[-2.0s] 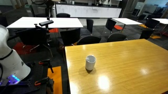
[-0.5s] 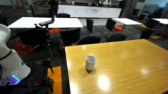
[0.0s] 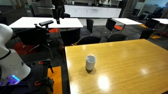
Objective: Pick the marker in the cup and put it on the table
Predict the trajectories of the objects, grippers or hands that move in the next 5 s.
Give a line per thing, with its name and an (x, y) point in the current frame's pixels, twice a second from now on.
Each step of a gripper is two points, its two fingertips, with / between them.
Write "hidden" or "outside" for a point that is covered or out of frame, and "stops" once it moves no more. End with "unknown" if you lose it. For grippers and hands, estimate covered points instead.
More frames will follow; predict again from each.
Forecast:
gripper: (60, 24)/(63, 19) (66, 29)/(71, 24) (73, 35)/(78, 29) (77, 40)/(81, 33) (79, 41)/(83, 34) (86, 46)/(90, 39) (90, 51)/(93, 44) (92, 55)/(94, 47) (91, 56)/(93, 48) (90, 57)/(92, 50) (90, 59)/(92, 52)

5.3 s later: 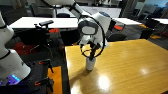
white marker with black cap: (89, 63) (89, 63) (89, 63) (89, 63) (89, 63) (89, 63) (89, 63) (89, 63) (89, 60) (89, 57) (90, 56)
gripper: (91, 60)/(92, 54) (90, 61)/(92, 56) (90, 61)/(91, 57) (90, 61)/(91, 57) (89, 61)/(90, 58) (89, 61)/(89, 57) (89, 60)/(89, 58) (89, 59)/(89, 57) (89, 56)/(89, 54) (88, 53)/(88, 52) (89, 52)/(89, 50)

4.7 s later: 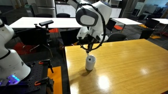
white marker with black cap: (89, 56) (91, 55) (93, 56) (94, 56) (96, 58) (97, 63) (98, 69) (98, 75) (99, 80) (100, 84) (96, 83)
gripper: (88, 53)/(88, 51) (90, 51)/(90, 50) (91, 52)/(91, 50) (91, 51)/(92, 50) (94, 53)/(94, 51) (95, 57)/(96, 56) (95, 62)/(97, 61) (96, 69)/(98, 68) (98, 73)/(101, 72) (99, 76)/(102, 76) (99, 77)/(105, 75)

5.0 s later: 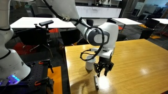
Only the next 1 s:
gripper: (99, 77)/(105, 75) (98, 71)/(107, 67) (97, 63)/(103, 58)

